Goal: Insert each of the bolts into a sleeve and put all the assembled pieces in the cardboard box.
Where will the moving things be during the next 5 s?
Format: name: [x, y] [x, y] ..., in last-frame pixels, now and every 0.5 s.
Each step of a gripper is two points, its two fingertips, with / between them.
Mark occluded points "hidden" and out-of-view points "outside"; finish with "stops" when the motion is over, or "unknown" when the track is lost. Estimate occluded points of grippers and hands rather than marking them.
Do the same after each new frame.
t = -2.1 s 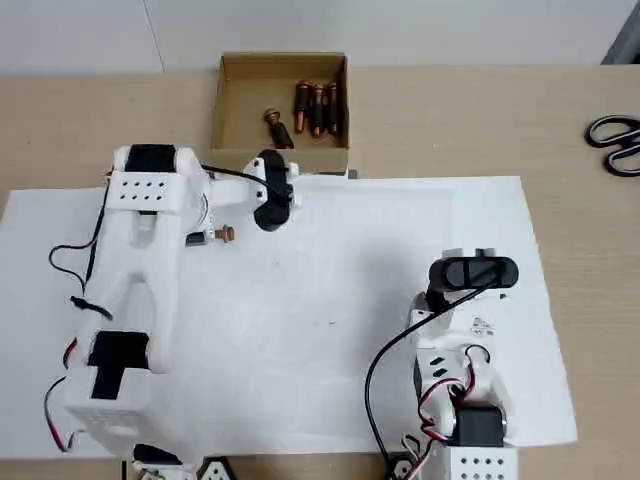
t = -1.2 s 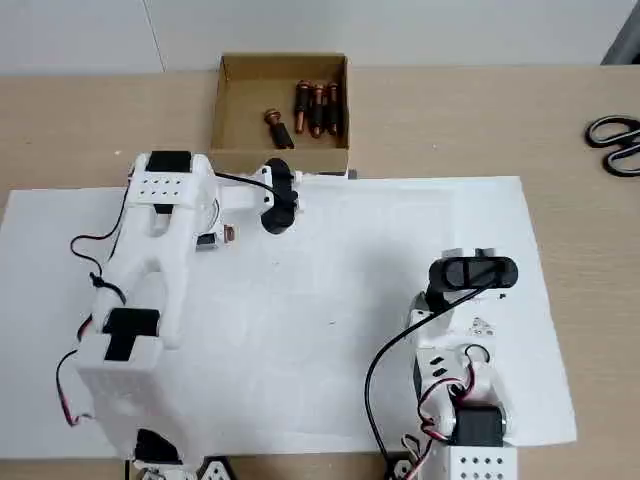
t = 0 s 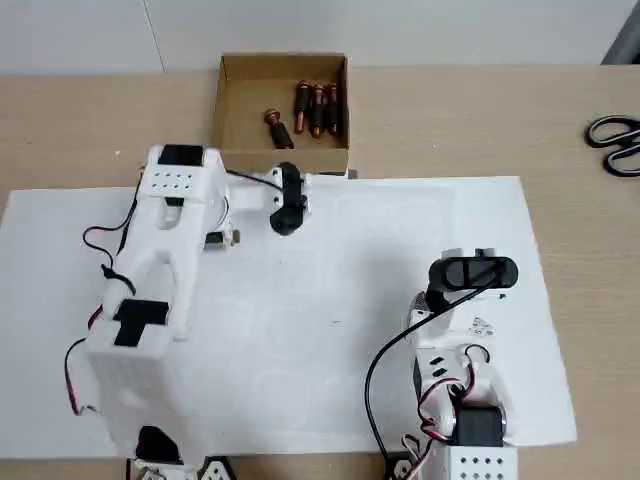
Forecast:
copper bolt: [213, 237] [192, 198] [170, 160] [190, 187] [228, 230] [258, 261] [272, 272] [275, 277] [287, 300] [293, 310] [295, 315]
black sleeve: [436, 299] [416, 291] [395, 284] [350, 283] [314, 294] [298, 307] [296, 311] [296, 313] stops
left gripper: [220, 232]/[219, 243] [192, 192]/[199, 198] [164, 151]/[180, 154] [174, 176]/[193, 172] [209, 219]/[230, 212] [239, 248]/[262, 242] [252, 255]/[276, 251] [256, 259]/[280, 256] [275, 288]/[298, 290] [283, 298]/[306, 304] [273, 292]/[304, 317]
right gripper: [423, 294]/[447, 293] [403, 289]/[427, 286] [384, 285]/[406, 279] [338, 287]/[361, 278] [302, 300]/[324, 288] [286, 314]/[308, 299] [283, 317]/[306, 302] stops

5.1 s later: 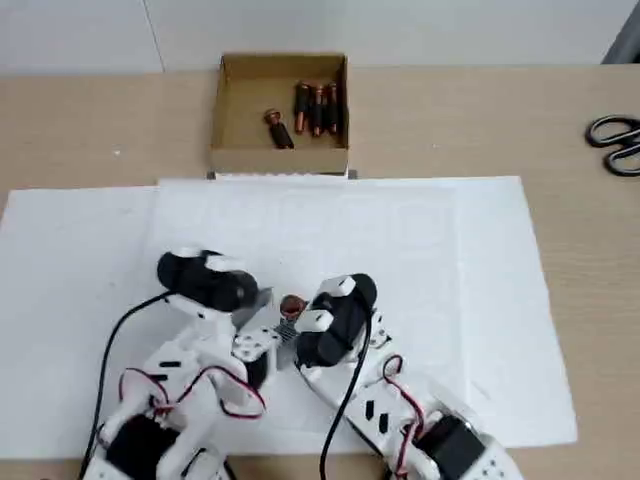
copper bolt: [295, 316] [309, 310] [334, 290] [361, 284] [366, 273] [370, 233] [355, 173] [343, 151] [330, 129] [322, 118] [323, 126]
black sleeve: [295, 317] [309, 311] [334, 291] [361, 285] [366, 275] [369, 235] [355, 175] [343, 153] [330, 130] [322, 120] [323, 128]
left gripper: [271, 290]/[303, 320] [253, 271]/[301, 283] [180, 263]/[190, 261] [176, 283]/[187, 283] stops
right gripper: [282, 321]/[305, 306] [295, 317]/[318, 303] [323, 293]/[345, 283] [349, 285]/[372, 278] [352, 273]/[377, 266] [355, 227]/[384, 222] [341, 174]/[367, 168] [329, 152]/[355, 147] [318, 130]/[342, 126] [310, 118]/[335, 114] [309, 120]/[336, 115]

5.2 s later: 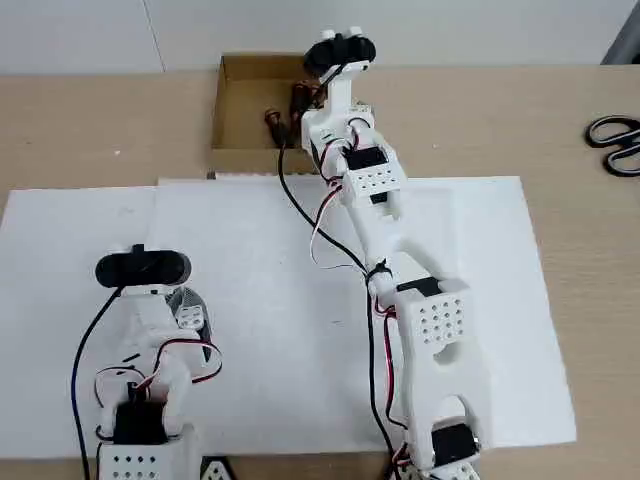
right gripper: [308, 121]/[337, 116] [304, 114]/[337, 108] [338, 126]/[371, 120] [392, 165]/[423, 161] [448, 238]/[473, 238] [443, 280]/[456, 280] [440, 283]/[451, 284] [440, 290]/[450, 290] stops

